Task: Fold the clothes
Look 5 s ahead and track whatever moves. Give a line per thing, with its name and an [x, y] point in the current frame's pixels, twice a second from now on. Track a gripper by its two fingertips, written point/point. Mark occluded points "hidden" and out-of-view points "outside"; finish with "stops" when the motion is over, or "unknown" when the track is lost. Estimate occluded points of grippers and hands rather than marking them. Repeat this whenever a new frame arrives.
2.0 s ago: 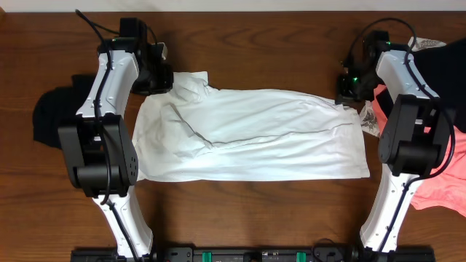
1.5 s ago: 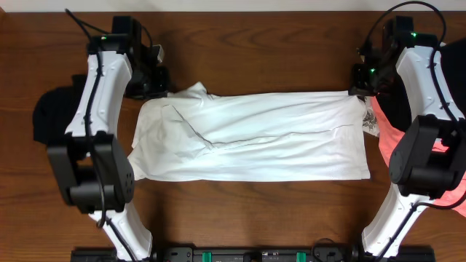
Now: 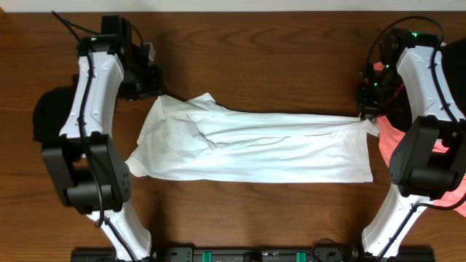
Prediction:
white t-shirt: [245, 144] [245, 145] [245, 145] [245, 145] [245, 146] [247, 147] [249, 150] [250, 152] [249, 154] stops
robot's left gripper: [151, 95]/[167, 93] [163, 103]/[177, 101] [166, 106]/[181, 104] [172, 106]/[184, 104] [182, 115]/[185, 114] [181, 120]/[182, 120] [170, 128]/[171, 128] [163, 143]/[163, 143] [162, 143]/[162, 143] [160, 150]/[161, 150] [160, 150]/[161, 149]
robot's right gripper: [363, 119]/[363, 119] [363, 119]/[364, 119] [363, 119]/[364, 119] [364, 119]/[364, 119] [364, 118]/[364, 118] [364, 118]/[364, 118] [364, 119]/[364, 119] [368, 121]/[370, 122] [365, 133]/[368, 133] [343, 121]/[350, 122] [287, 127]/[298, 123]

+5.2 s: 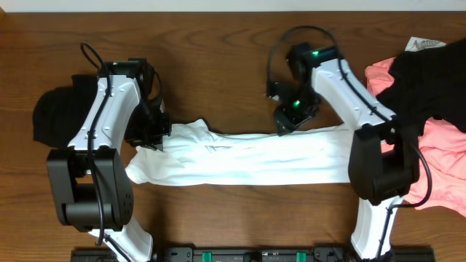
robot's left gripper: [160, 149]/[161, 149] [160, 149]/[161, 149] [160, 148]/[161, 148] [160, 151]/[161, 151] [156, 159]/[162, 158] [159, 154]/[166, 152] [174, 124]/[181, 124] [187, 137]/[192, 137] [188, 169]/[193, 169] [189, 149]/[191, 149] [182, 132]/[191, 132]
robot's right gripper: [279, 134]/[290, 127] [273, 141]/[282, 126] [277, 149]/[282, 140] [281, 150]/[285, 144] [280, 165]/[288, 154] [276, 154]/[282, 149] [275, 146]/[282, 141] stops

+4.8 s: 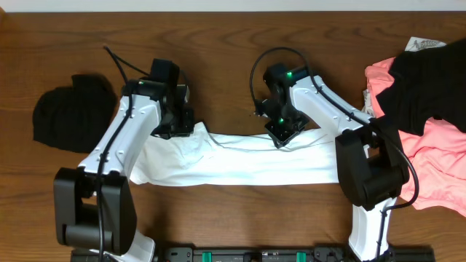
robot's left gripper: [181, 131]/[189, 131] [193, 130]/[202, 130] [201, 139]/[210, 139] [204, 144]/[204, 144] [201, 147]/[203, 147] [199, 140]/[213, 140] [205, 147]/[206, 147] [201, 147]/[202, 147] [195, 134]/[208, 133] [200, 135]/[204, 134] [198, 146]/[198, 146]

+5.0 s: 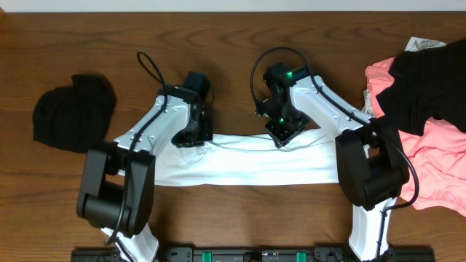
robot's left gripper: [198, 145]/[199, 145] [203, 133]/[211, 133] [199, 135]/[209, 134] [201, 134]/[204, 134] [196, 144]/[196, 144] [198, 162]/[198, 162] [186, 162]/[187, 162] [183, 160]/[184, 160] [181, 166]/[196, 166] [187, 152]/[204, 152] [178, 133]/[184, 132]
robot's right gripper: [278, 146]/[285, 140] [277, 146]/[285, 140] [277, 146]/[285, 140] [277, 146]/[285, 140] [279, 145]/[286, 140] [279, 145]/[287, 139] [282, 148]/[290, 142] [288, 152]/[296, 147] [302, 152]/[314, 147] [306, 157]/[319, 153] [310, 155]/[317, 153]

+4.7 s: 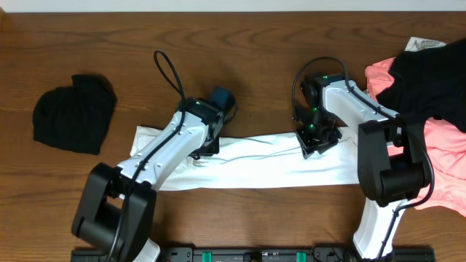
robot's left gripper: [188, 148]/[199, 149] [169, 135]/[170, 135] [177, 158]/[178, 158] [182, 167]/[185, 168] [181, 162]/[182, 162] [153, 145]/[155, 144] [138, 161]/[140, 161] [139, 150]/[139, 149] [164, 138]/[164, 138] [167, 153]/[168, 152] [162, 152]/[163, 152]
robot's right gripper: [306, 157]/[319, 153] [312, 155]/[318, 153] [312, 155]/[318, 153] [312, 155]/[318, 153] [311, 155]/[318, 153] [311, 155]/[318, 153] [311, 155]/[318, 153] [311, 155]/[318, 153] [311, 155]/[318, 153] [312, 154]/[319, 153] [322, 151]/[331, 151]

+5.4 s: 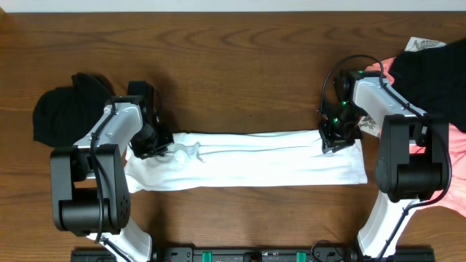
robot's right gripper: [325, 151]/[332, 151] [269, 99]/[275, 97] [196, 136]/[201, 133] [184, 152]/[189, 149] [184, 159]/[190, 156] [191, 163]/[197, 161] [198, 167]/[204, 165] [215, 161]/[222, 161] [232, 158]/[238, 159] [254, 151]/[262, 151] [327, 127]/[344, 130]

